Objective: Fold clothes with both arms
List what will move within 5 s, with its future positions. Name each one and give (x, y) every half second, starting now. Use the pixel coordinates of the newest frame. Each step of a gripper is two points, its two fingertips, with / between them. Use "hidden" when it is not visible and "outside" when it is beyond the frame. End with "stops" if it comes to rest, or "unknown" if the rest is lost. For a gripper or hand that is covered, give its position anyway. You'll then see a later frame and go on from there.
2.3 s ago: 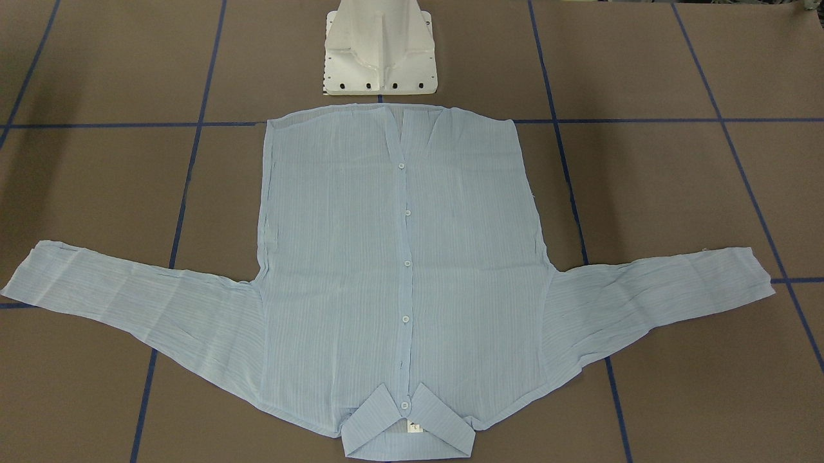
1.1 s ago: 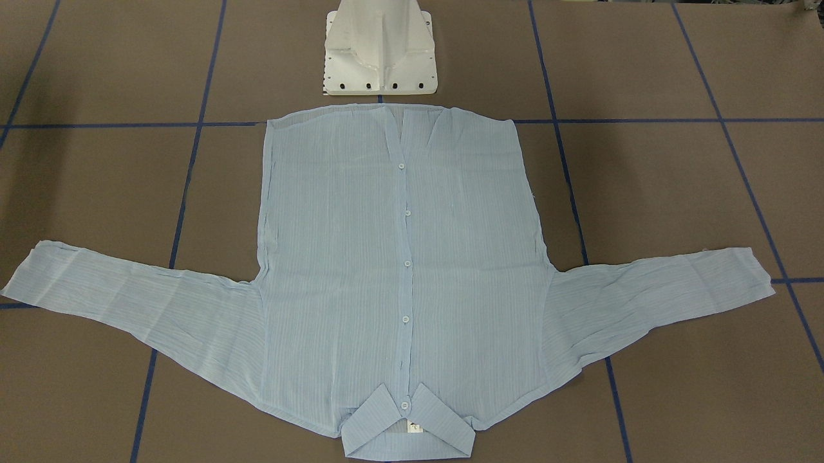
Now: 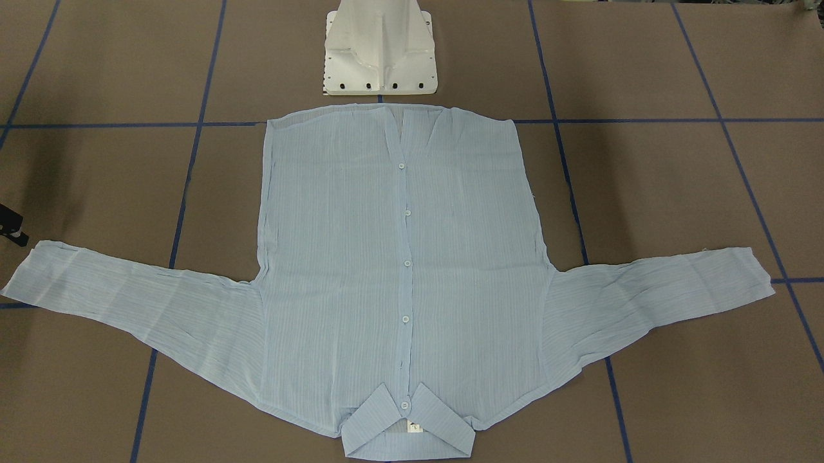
light blue button-up shirt: (397, 280) (397, 280) (397, 280) (397, 280) (397, 280) (399, 280) (411, 279) (424, 278) stops
robot's right gripper: (22, 243)/outside (45, 248)/outside (55, 253)/(13, 260) (56, 255)/(28, 261) (39, 259)/(39, 259) (50, 257)/(49, 257) (216, 263)/(215, 263) (357, 270)/(356, 271) (429, 272)/(428, 272) (451, 270)/(444, 273) (506, 246)/(468, 264)

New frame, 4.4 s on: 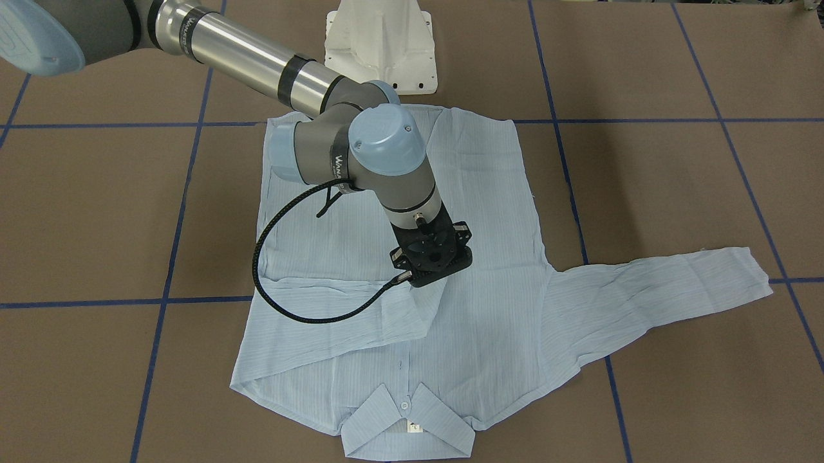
robot's left gripper: outside outside outside outside outside outside outside outside outside outside/(814, 233) (792, 234)/(757, 242)
robot's right gripper: (443, 272)/(441, 273) (500, 249)/(468, 265) (493, 251)/(445, 268) (455, 278)/(409, 287) (455, 287)/(410, 294) (467, 278)/(422, 286) (504, 267)/(460, 280) (544, 248)/(499, 266) (544, 231)/(495, 243) (487, 224)/(432, 229) (370, 216)/(312, 226)

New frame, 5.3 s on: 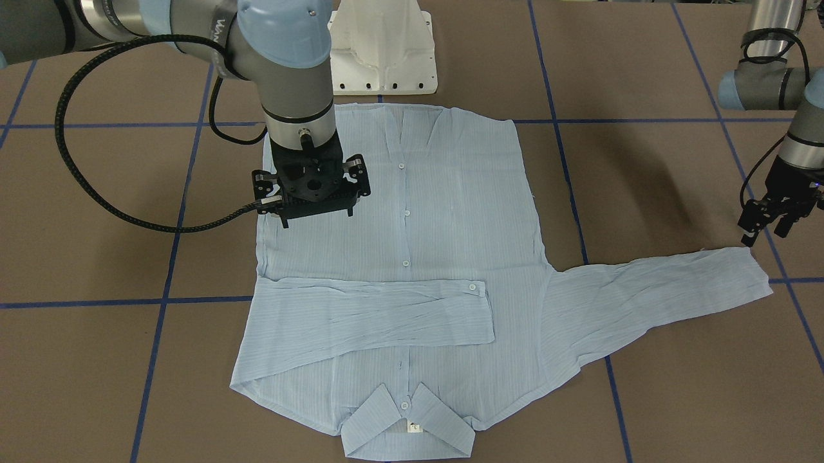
robot's left gripper: (778, 237)/(746, 245) (765, 250)/(741, 256) (761, 258)/(740, 264) (758, 260)/(742, 265) (749, 263)/(746, 264) (751, 262)/(744, 264) (757, 260)/(740, 264) (757, 260)/(740, 264) (751, 262)/(744, 264) (742, 263)/(742, 263) (717, 255)/(717, 255)
robot's right gripper: (347, 213)/(289, 224) (340, 217)/(283, 229) (340, 217)/(283, 230) (339, 217)/(282, 230) (337, 218)/(281, 230) (337, 218)/(281, 230) (338, 218)/(281, 230) (337, 218)/(280, 230) (336, 219)/(279, 231) (330, 217)/(273, 230) (268, 211)/(209, 222)

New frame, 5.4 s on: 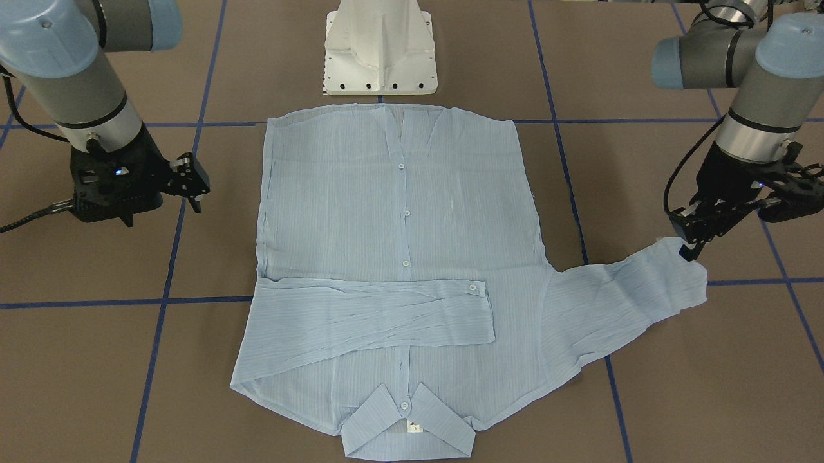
light blue button-up shirt: (422, 278) (412, 277) (402, 276) stops
robot's left gripper: (686, 259)/(686, 259) (586, 265)/(586, 265) (521, 247)/(521, 247) (489, 235)/(489, 235) (393, 246)/(393, 246) (343, 264)/(343, 264) (347, 245)/(316, 257) (408, 215)/(368, 224) (485, 176)/(444, 180) (504, 166)/(463, 169) (504, 166)/(463, 169)
robot's right gripper: (197, 209)/(135, 222) (131, 205)/(68, 219) (115, 206)/(53, 220) (115, 206)/(54, 222) (116, 207)/(55, 222) (120, 207)/(59, 222) (126, 206)/(65, 221) (179, 198)/(124, 208) (254, 169)/(206, 174) (291, 144)/(248, 147) (294, 132)/(254, 134)

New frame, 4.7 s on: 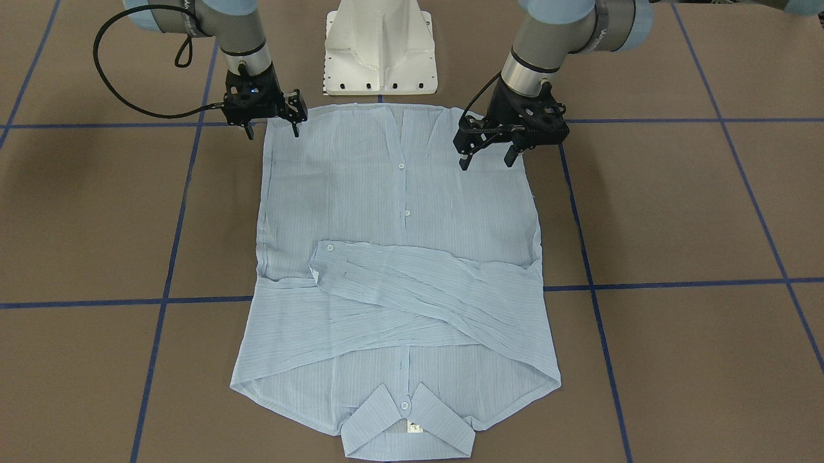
robot's left gripper: (504, 166)/(463, 169) (503, 166)/(462, 168) (503, 166)/(462, 169) (503, 166)/(462, 169) (503, 167)/(462, 170) (511, 168)/(470, 171) (521, 150)/(485, 156) (517, 125)/(484, 131) (518, 124)/(485, 130) (518, 128)/(488, 135) (509, 131)/(491, 134)
robot's right gripper: (295, 137)/(254, 139) (292, 132)/(253, 134) (289, 130)/(257, 131) (284, 128)/(258, 129) (272, 129)/(264, 130) (271, 129)/(271, 129) (275, 127)/(275, 127) stops

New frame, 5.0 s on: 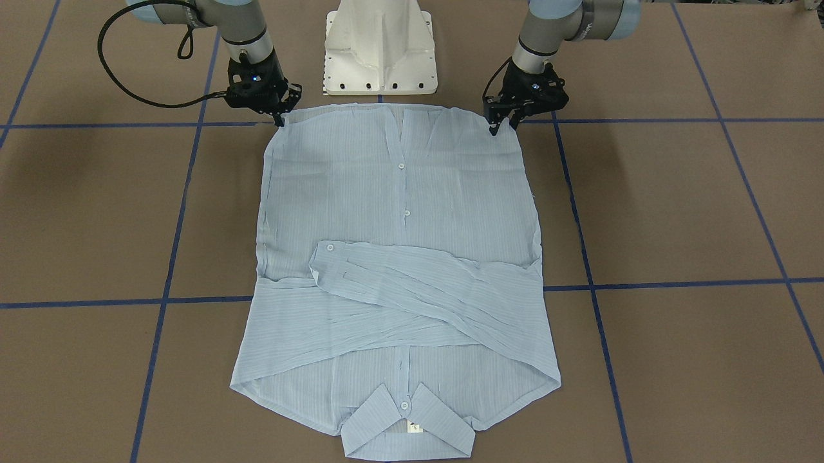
light blue button-up shirt: (399, 275) (399, 275) (399, 275) (400, 274) (402, 261) (404, 245) (404, 239) (403, 239) (403, 256) (404, 275) (404, 294)
robot's left gripper: (509, 131)/(491, 134) (508, 130)/(492, 133) (499, 130)/(496, 131) (496, 118)/(496, 118) (500, 88)/(500, 88) (507, 60)/(507, 60) (508, 60)/(508, 60) (510, 65)/(510, 65) (502, 74)/(502, 74) (513, 111)/(513, 111) (535, 176)/(535, 176)
robot's right gripper: (282, 126)/(282, 126) (281, 127)/(281, 127) (281, 127)/(281, 127) (283, 132)/(283, 132) (276, 112)/(276, 112) (260, 89)/(260, 89) (254, 90)/(254, 90) (244, 98)/(244, 98) (253, 113)/(253, 113) (266, 161)/(266, 161) (253, 231)/(253, 231)

